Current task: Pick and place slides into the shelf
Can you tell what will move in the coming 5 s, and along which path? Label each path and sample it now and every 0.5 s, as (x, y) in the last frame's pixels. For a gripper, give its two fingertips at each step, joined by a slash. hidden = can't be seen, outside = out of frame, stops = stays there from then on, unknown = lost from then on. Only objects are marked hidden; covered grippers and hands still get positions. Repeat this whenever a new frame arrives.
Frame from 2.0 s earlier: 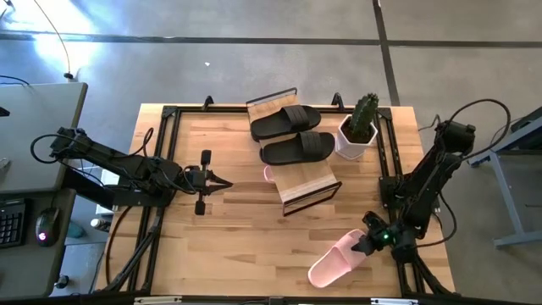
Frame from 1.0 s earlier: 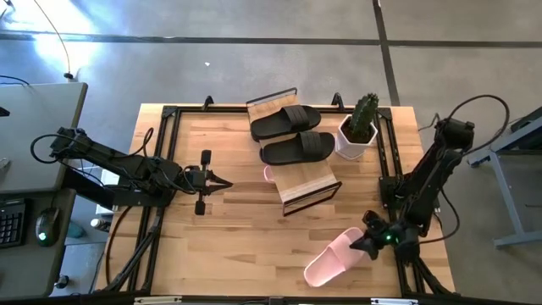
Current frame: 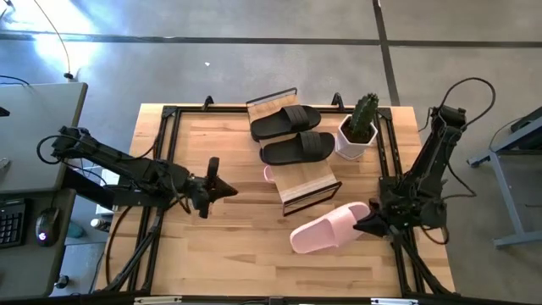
pink slide sandal: (330, 228) (324, 199) (315, 183) (306, 177) (297, 177) (290, 175) (289, 175) (287, 175) (286, 175) (284, 167) (271, 184)
robot's left gripper: (238, 194)/(238, 194) (246, 182)/(246, 182) (246, 189)/(246, 190) (255, 187)/(255, 188) (256, 191)/(255, 191) (255, 190)/(254, 190) (255, 191)/(254, 191) (257, 192)/(256, 192) (257, 190)/(256, 191) (257, 188)/(256, 188) (244, 203)/(244, 204)
robot's right gripper: (355, 226)/(355, 226) (351, 199)/(351, 199) (341, 180)/(341, 180) (331, 173)/(331, 173) (317, 172)/(317, 172) (309, 170)/(309, 170) (308, 171)/(308, 171) (304, 172)/(304, 172) (304, 173)/(304, 171) (313, 174)/(314, 170) (328, 177)/(328, 171)

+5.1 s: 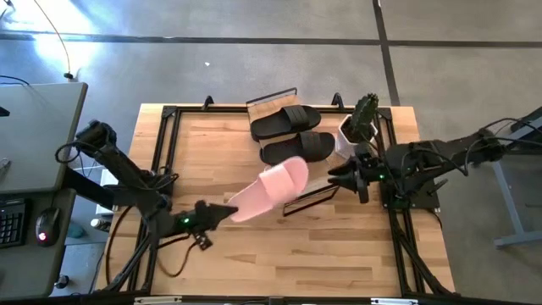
pink slide sandal: (268, 189) (252, 210) (242, 203) (240, 202) (252, 206) (262, 202) (269, 199) (275, 198) stops
robot's left gripper: (239, 209)/(239, 210) (223, 225)/(223, 226) (209, 223)/(208, 224) (219, 215)/(218, 216) (228, 220)/(227, 221) (238, 214)/(236, 215) (246, 207)/(245, 208) (253, 204)/(252, 204) stops
robot's right gripper: (329, 180)/(329, 173) (332, 186)/(332, 179) (333, 186)/(333, 179) (334, 186)/(335, 179) (334, 184)/(336, 178) (334, 185)/(335, 178) (335, 185)/(337, 178) (342, 194)/(345, 190) (350, 183)/(350, 183) (342, 176)/(342, 176) (342, 172)/(342, 172)

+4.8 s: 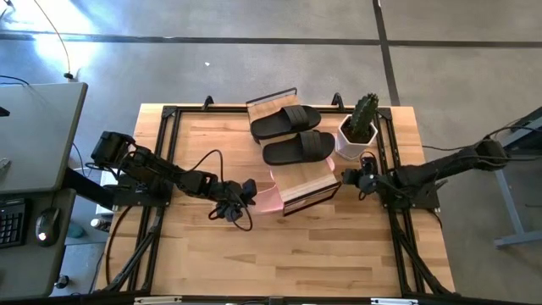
robot's left gripper: (254, 203)/(253, 204) (254, 203)/(253, 204) (255, 202)/(254, 203) (256, 204)/(254, 205) (257, 203)/(254, 205) (255, 199)/(250, 203) (254, 197)/(247, 202) (248, 193)/(242, 198) (238, 207)/(235, 210) (245, 204)/(245, 204) (251, 206)/(251, 206)
robot's right gripper: (342, 173)/(342, 173) (344, 169)/(344, 169) (340, 168)/(340, 168) (335, 164)/(335, 164) (333, 166)/(333, 166) stops

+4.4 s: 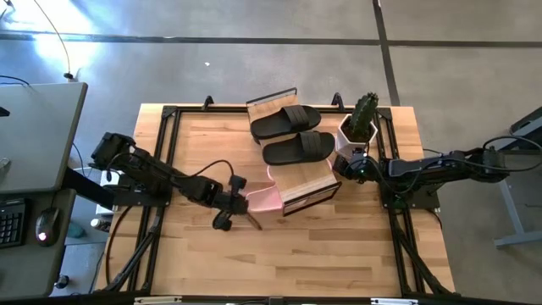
pink slide sandal: (274, 197) (282, 198) (290, 199) (298, 199) stops
robot's left gripper: (243, 205)/(243, 206) (251, 206)/(251, 206) (259, 202)/(259, 202) (264, 203)/(264, 203) (265, 204)/(265, 204) (262, 201)/(262, 201) stops
robot's right gripper: (332, 168)/(332, 168) (331, 168)/(331, 168) (332, 169)/(332, 169) (331, 169)/(331, 169) (331, 168)/(331, 168) (333, 169)/(333, 169) (340, 167)/(340, 167) (353, 159)/(353, 159) (344, 171)/(344, 171) (333, 229)/(333, 229) (331, 222)/(331, 222)

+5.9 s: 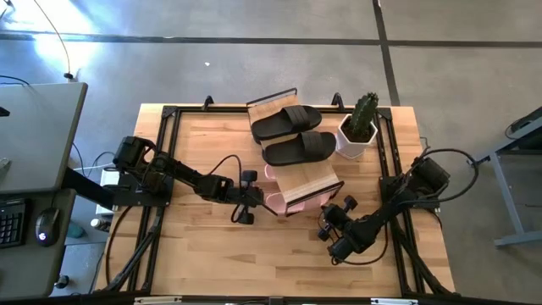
robot's left gripper: (263, 198)/(263, 198) (266, 200)/(266, 200) (261, 194)/(261, 194) (262, 212)/(262, 212) (268, 209)/(268, 209) (270, 206)/(270, 206) (272, 206)/(272, 206) (273, 200)/(273, 200) (272, 200)/(272, 200) (264, 203)/(264, 203) (267, 202)/(267, 202)
robot's right gripper: (322, 207)/(322, 207) (323, 205)/(323, 205) (324, 204)/(324, 204) (324, 204)/(324, 204) (324, 204)/(324, 204) (324, 204)/(324, 204) (324, 204)/(324, 204) (324, 203)/(324, 203) (324, 204)/(324, 204) (338, 209)/(338, 209) (344, 202)/(344, 202)

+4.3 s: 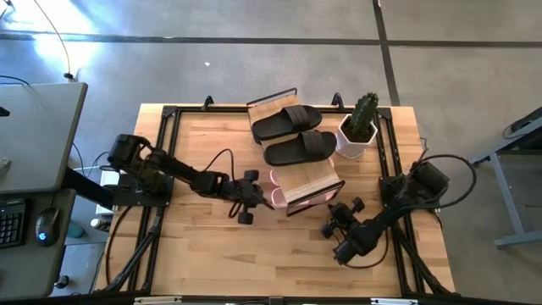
robot's right gripper: (329, 206)/(329, 206) (345, 204)/(345, 204) (342, 201)/(342, 201) (342, 198)/(342, 198) (340, 195)/(340, 195) (336, 196)/(336, 196) (335, 196)/(335, 196) (335, 196)/(335, 196) (335, 196)/(335, 196) (336, 198)/(336, 198) (341, 207)/(341, 207)

